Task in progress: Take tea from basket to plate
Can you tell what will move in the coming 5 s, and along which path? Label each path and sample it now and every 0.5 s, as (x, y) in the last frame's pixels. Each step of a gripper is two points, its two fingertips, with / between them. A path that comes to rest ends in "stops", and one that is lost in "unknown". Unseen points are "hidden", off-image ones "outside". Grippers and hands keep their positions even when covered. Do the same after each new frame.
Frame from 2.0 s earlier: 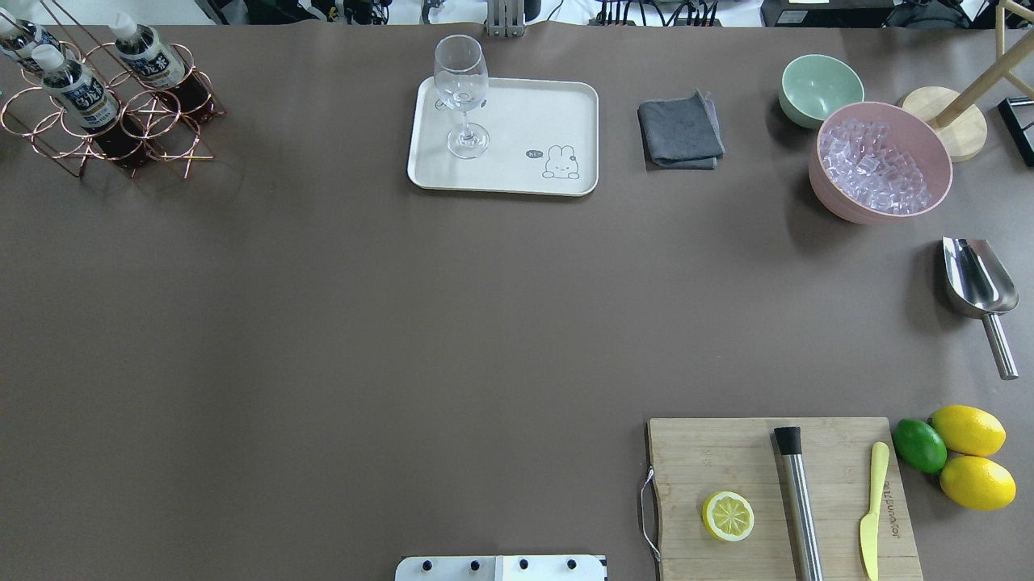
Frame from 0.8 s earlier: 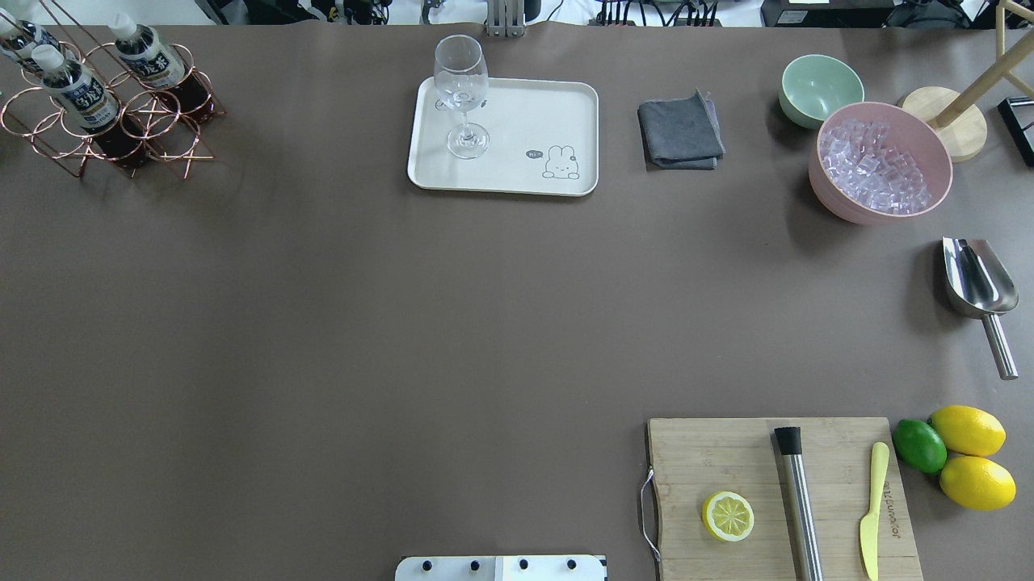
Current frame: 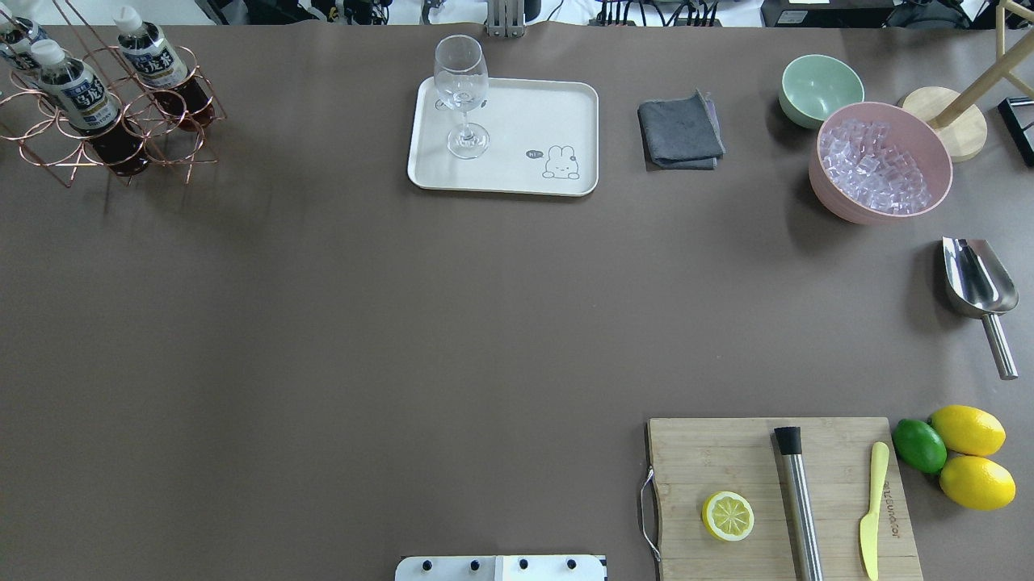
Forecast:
copper wire basket: (107, 106) (141, 104) (170, 116) (286, 191) (409, 268) (462, 308) (491, 334) (504, 349) (501, 354) (493, 357) (507, 357)
tea bottle with white cap: (165, 69) (205, 57) (236, 68) (354, 144) (474, 219) (527, 259) (555, 284) (568, 298) (566, 304) (562, 310) (572, 313)
tea bottle with white cap: (92, 110) (129, 106) (160, 118) (279, 199) (403, 285) (457, 330) (489, 356) (503, 370) (500, 377) (494, 379) (509, 379)
tea bottle with white cap: (36, 56) (61, 47) (91, 59) (214, 138) (339, 224) (392, 266) (420, 290) (432, 303) (430, 309) (423, 312) (440, 313)
robot's left gripper: outside outside outside (235, 52)/(233, 72) (359, 151)/(359, 172) (448, 224)/(447, 246) (486, 255)/(486, 276) (486, 261)/(487, 283) (483, 267)/(483, 288) stops
robot's right gripper: outside outside outside outside outside outside (873, 165)/(932, 140) (717, 164)/(767, 143) (618, 201)/(667, 173) (576, 245)/(627, 213) (555, 272)/(608, 238)

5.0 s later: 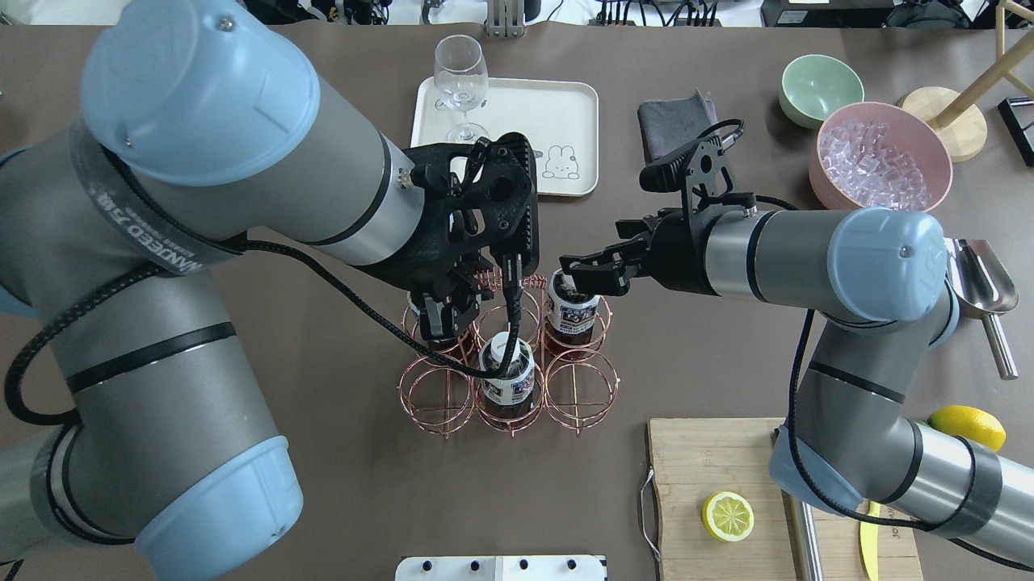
copper wire basket: (507, 357) (507, 360) (507, 360) (509, 358) (509, 358) (511, 358) (503, 344) (481, 303) (445, 257) (344, 186) (243, 116)
tea bottle with white cap: (572, 313) (570, 316) (571, 315) (572, 307) (579, 273) (596, 229) (604, 189) (594, 118) (585, 63) (576, 80) (568, 97)
tea bottle with white cap: (509, 379) (506, 384) (506, 384) (507, 382) (509, 381) (509, 381) (501, 367) (478, 326) (440, 278) (334, 203) (228, 128)
tea bottle with white cap: (439, 313) (441, 316) (441, 316) (441, 316) (443, 316) (443, 316) (434, 304) (408, 266) (368, 222) (266, 148) (164, 73)
robot's left gripper: (483, 273)/(483, 294) (484, 275)/(484, 296) (484, 275)/(484, 296) (484, 275)/(484, 296) (485, 274)/(485, 295) (485, 274)/(485, 295) (484, 269)/(484, 290) (459, 221)/(460, 242) (361, 124)/(362, 145) (207, 24)/(208, 43) outside
robot's right gripper: (556, 272)/(608, 238) (546, 297)/(599, 261) (550, 298)/(592, 267) (560, 277)/(580, 263) (560, 222)/(584, 208) (596, 166)/(620, 153) (624, 98)/(647, 88) (601, 34)/(622, 25) (575, 13)/(596, 5) (560, 43)/(580, 34) (552, 57)/(572, 48)

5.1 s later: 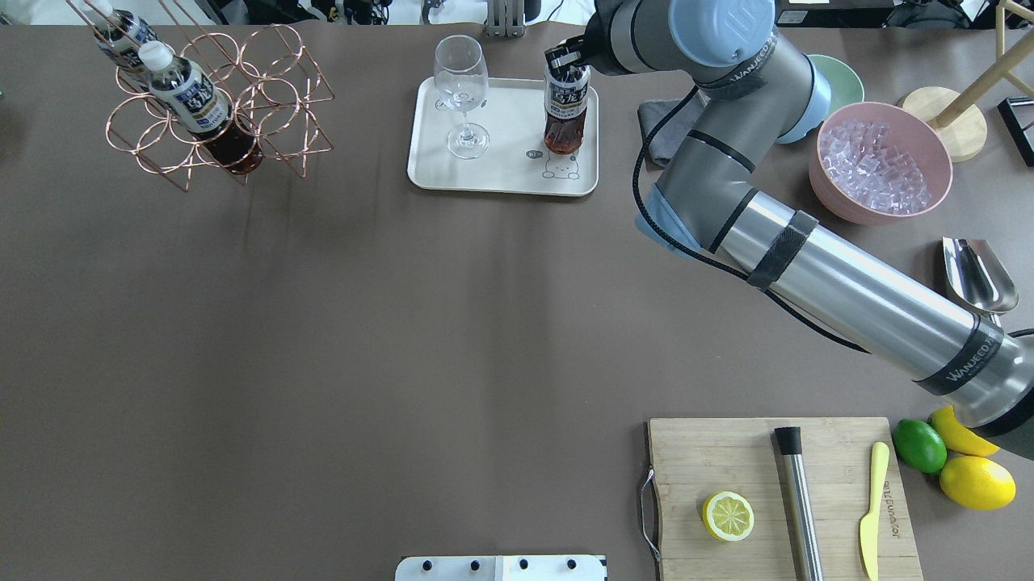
copper wire basket: (218, 98) (145, 84) (95, 82) (84, 99) stops
tea bottle with white cap: (202, 110) (126, 94) (73, 88) (57, 103) (53, 108) stops
tea bottle with white cap: (139, 55) (65, 44) (15, 44) (7, 62) stops
robot's right gripper: (550, 59)/(570, 50) (538, 69)/(569, 55) (531, 76)/(584, 51) (546, 53)/(600, 27) (670, 7)/outside (864, 108)/(931, 97) (991, 213)/outside outside outside outside outside

